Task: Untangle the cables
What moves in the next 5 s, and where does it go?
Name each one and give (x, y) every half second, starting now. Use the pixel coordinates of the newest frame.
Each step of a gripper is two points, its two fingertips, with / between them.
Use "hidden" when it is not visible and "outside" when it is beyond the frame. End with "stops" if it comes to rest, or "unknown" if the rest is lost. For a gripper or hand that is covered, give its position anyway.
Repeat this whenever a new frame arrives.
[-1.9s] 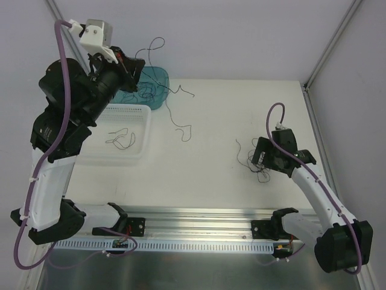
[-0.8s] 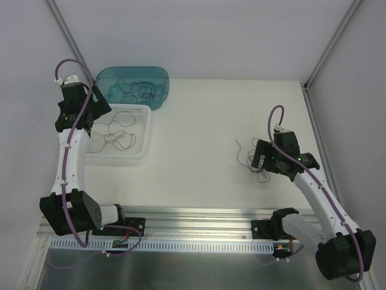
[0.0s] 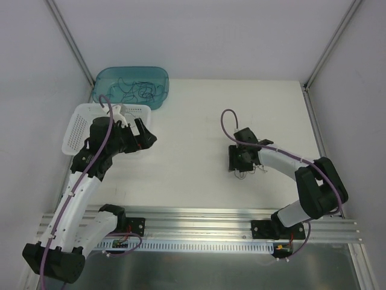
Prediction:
thin black cable: (247, 167) (225, 171) (227, 166) (227, 166) (226, 166) (226, 164) (223, 168) (223, 171) (222, 172) (219, 171) (216, 169)
thin black cable: (244, 168) (217, 170) (217, 168) (217, 168) (217, 169) (215, 169) (210, 172) (209, 173) (207, 174) (204, 173) (200, 171)
robot's left gripper: (136, 141)/(155, 137) (157, 153)/(176, 152) (184, 157)/(204, 161) (204, 158)/(223, 166) (206, 162)/(224, 168) (211, 167)/(216, 169) (205, 174)/(206, 174) (205, 174)/(206, 174) (204, 175)/(205, 175) (200, 172)/(201, 172) (201, 171)/(201, 172)
robot's right gripper: (230, 170)/(239, 170) (208, 168)/(217, 166) (246, 158)/(253, 160) (246, 163)/(252, 166) (243, 161)/(251, 167) (242, 159)/(251, 166) (238, 158)/(248, 163) (235, 161)/(243, 165) (238, 169)/(246, 172) (239, 174)/(246, 176) (238, 176)/(242, 177)

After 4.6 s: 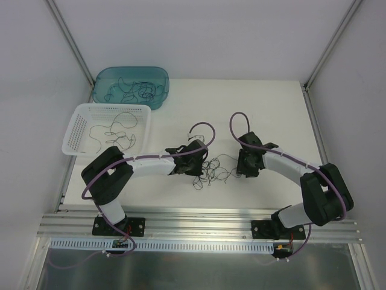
thin black cable: (218, 170) (215, 168) (210, 162) (214, 160) (196, 167) (193, 168) (194, 167) (198, 164) (216, 153) (232, 145) (228, 156)
thin black cable: (204, 173) (200, 171) (190, 163) (178, 161) (176, 163) (176, 164) (176, 165) (177, 167) (184, 161) (190, 155) (194, 162)
robot's left gripper: (200, 172)/(201, 172) (201, 171)/(201, 171) (186, 163)/(187, 163) (174, 163)/(175, 163) (170, 166)/(171, 166) (172, 167)/(173, 167) (172, 165)/(173, 165) (171, 166)/(173, 166) (171, 170)/(172, 170) (176, 163)/(176, 163) (165, 166)/(179, 162)
robot's right gripper: (238, 175)/(245, 176) (240, 176)/(241, 177) (257, 173)/(257, 173) (305, 131)/(305, 131) (279, 120)/(281, 121) (220, 157)/(232, 155) (205, 162)/(211, 160) (220, 148)/(220, 148) (241, 127)/(241, 127) (278, 107)/(278, 107) (266, 124)/(266, 124)

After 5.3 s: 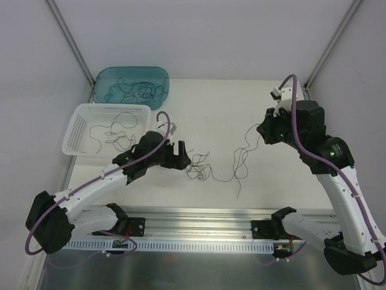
thin black cable: (226, 163) (226, 161) (227, 164) (242, 154) (282, 149) (278, 155) (254, 148) (232, 145) (220, 164) (226, 171) (224, 178)
thin black cable: (197, 167) (194, 167) (194, 169) (183, 168) (168, 170) (165, 173) stops
robot's left gripper: (174, 157)/(190, 161) (190, 149)/(205, 152) (187, 160)/(202, 163) (185, 157)/(186, 157) (167, 163)/(168, 163) (164, 162)/(173, 163) (169, 155)/(190, 157) (170, 152)/(191, 155) (171, 155)/(191, 157) (182, 160)/(201, 164) (205, 154)/(222, 165)
robot's right gripper: (259, 127)/(259, 127) (257, 128)/(257, 128) (257, 133)/(257, 133) (281, 125)/(281, 125) (345, 101)/(345, 101) (285, 131)/(285, 131) (267, 107)/(267, 107) (265, 93)/(265, 93) (250, 128)/(250, 128) (253, 145)/(253, 145) (243, 160)/(251, 161)

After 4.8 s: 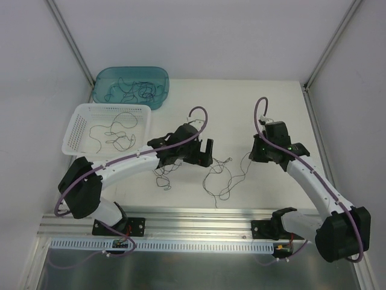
thin black cable: (224, 176) (224, 181) (223, 181) (222, 186) (219, 186) (209, 136) (141, 126) (114, 128) (112, 133) stops
robot's left gripper: (193, 156)/(212, 162) (212, 155)/(226, 168) (226, 159)/(237, 175) (229, 169)/(238, 183) (231, 175)/(231, 176) (218, 129)/(218, 129) (130, 96)/(130, 96) (99, 118)/(106, 113) (124, 130)/(143, 124) (153, 169)/(169, 167) (158, 180)/(162, 179)
robot's right gripper: (250, 157)/(250, 157) (241, 157)/(259, 158) (254, 156)/(274, 157) (256, 162)/(277, 163) (256, 163)/(277, 164) (259, 162)/(279, 163) (257, 164)/(278, 165) (255, 165)/(275, 165) (251, 164)/(270, 164) (245, 166)/(263, 165) (241, 166)/(258, 164)

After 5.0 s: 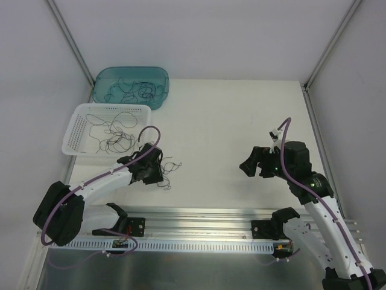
thin black cable: (165, 172) (183, 170) (196, 166) (201, 166) (201, 164) (201, 158) (186, 127) (140, 96) (113, 126) (110, 136) (110, 137)
robot's left gripper: (158, 180)/(162, 179) (182, 171)/(182, 171) (192, 164)/(192, 164) (198, 163)/(199, 164) (198, 163)/(199, 163) (180, 150)/(180, 150) (172, 120)/(172, 120) (129, 82)/(130, 82) (97, 99)/(100, 97) (84, 121)/(105, 109) (84, 140)/(111, 135)
robot's right gripper: (241, 166)/(258, 164) (237, 166)/(254, 165) (235, 167)/(250, 165) (221, 164)/(228, 162) (211, 164)/(211, 164) (238, 160)/(238, 160) (237, 160)/(255, 159) (242, 164)/(262, 161) (243, 166)/(264, 163) (248, 169)/(269, 166) (279, 165)/(304, 166)

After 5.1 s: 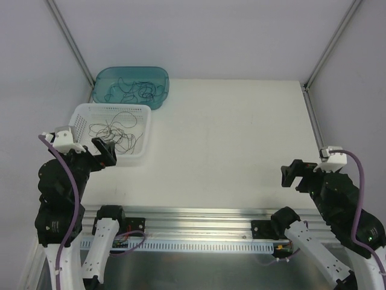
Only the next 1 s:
robot's left gripper: (86, 145)/(113, 141) (81, 178)/(107, 173) (77, 186)/(102, 179)
robot's right gripper: (284, 166)/(309, 168) (305, 180)/(330, 184) (307, 183)/(332, 187)

